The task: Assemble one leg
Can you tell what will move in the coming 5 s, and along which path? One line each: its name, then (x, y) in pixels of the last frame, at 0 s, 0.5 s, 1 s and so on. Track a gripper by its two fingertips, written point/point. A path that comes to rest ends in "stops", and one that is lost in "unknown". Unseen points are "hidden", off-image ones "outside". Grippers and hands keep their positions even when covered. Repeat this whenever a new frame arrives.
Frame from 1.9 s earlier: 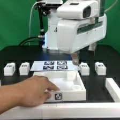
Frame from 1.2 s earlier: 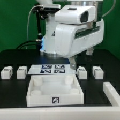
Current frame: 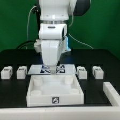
white square tabletop: (55, 90) (55, 90) (55, 90) (53, 89) (52, 89) (57, 90) (71, 92) (81, 95) (81, 97) (83, 97) (84, 98)
robot gripper: (53, 75)/(57, 66) (55, 77)/(55, 67) (53, 85)/(54, 75) (53, 83)/(54, 76) (54, 82)/(54, 77) (58, 82)/(58, 79) (71, 84)/(71, 81) (80, 87)/(79, 83) (80, 88)/(79, 85) (80, 89)/(80, 85) (80, 90)/(80, 85)

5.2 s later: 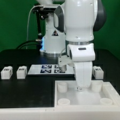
robot gripper: (80, 91)/(79, 84) (81, 93)/(79, 82) (81, 91)/(80, 80) (84, 81)/(91, 72) (88, 69)/(106, 63) (88, 68)/(110, 65) (87, 66)/(109, 65) (88, 67)/(110, 65) (89, 67)/(112, 67) (92, 70)/(108, 70) (94, 73)/(104, 72)

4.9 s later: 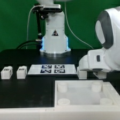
white table leg with tags: (100, 72) (100, 72) (99, 67) (99, 53) (101, 62) (109, 59) (107, 70) (108, 74) (110, 78) (110, 83) (109, 87)
robot gripper: (94, 73)/(104, 72) (95, 73)/(104, 73) (94, 68)/(104, 68) (93, 53)/(104, 51) (94, 61)/(107, 60) (100, 56)/(114, 54) (99, 67)/(113, 66) (100, 72)/(114, 70) (101, 76)/(115, 73) (101, 79)/(115, 77) (100, 83)/(114, 81)

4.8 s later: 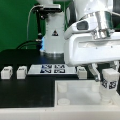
white table leg with tags: (109, 85) (109, 89) (106, 88) (106, 88) (106, 88) (106, 88) (106, 88) (107, 88) (107, 88) (107, 88) (107, 89)
robot gripper: (100, 81)/(115, 79) (100, 85)/(114, 83) (98, 86)/(118, 82) (95, 87)/(119, 82) (95, 86)/(119, 82) (97, 80)/(119, 76) (99, 80)/(119, 75) (100, 82)/(117, 77) (101, 83)/(114, 80) (99, 83)/(114, 83) (101, 83)/(114, 87)

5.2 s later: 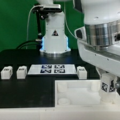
robot gripper: (102, 82)/(114, 88) (98, 84)/(116, 87) (94, 86)/(119, 85) (93, 87)/(118, 85) (98, 85)/(114, 88) (100, 83)/(111, 91) (100, 83)/(112, 94) (97, 85)/(119, 91) (94, 89)/(119, 86) (99, 87)/(115, 89) (100, 85)/(111, 92)

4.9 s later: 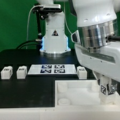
robot gripper: (100, 85)/(110, 91) (100, 84)/(112, 94) (95, 87)/(119, 91) (91, 91)/(119, 87) (98, 89)/(114, 89) (97, 88)/(107, 92) (97, 86)/(109, 95) (97, 86)/(119, 93) (93, 91)/(119, 88) (100, 91)/(115, 89) (99, 89)/(113, 94)

